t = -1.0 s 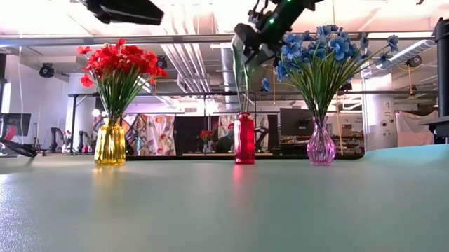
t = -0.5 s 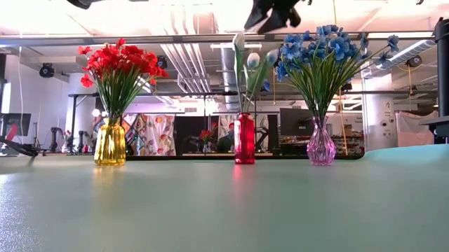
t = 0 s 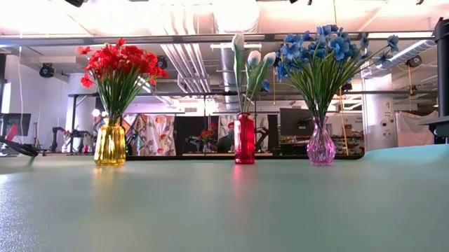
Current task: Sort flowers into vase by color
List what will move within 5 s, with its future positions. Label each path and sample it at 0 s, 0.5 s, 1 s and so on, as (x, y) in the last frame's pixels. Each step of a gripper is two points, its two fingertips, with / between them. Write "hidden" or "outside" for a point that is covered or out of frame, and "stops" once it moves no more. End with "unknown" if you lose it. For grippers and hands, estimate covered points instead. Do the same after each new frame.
robot's left gripper: outside outside outside outside (54, 11)/outside (95, 50)/(76, 36) (103, 65)/(92, 52) (103, 70)/(93, 59) stops
robot's right gripper: outside/(256, 3) outside outside outside outside/(353, 14) (363, 26)/(349, 40) (354, 58)/(345, 70) (354, 62)/(345, 73) stops

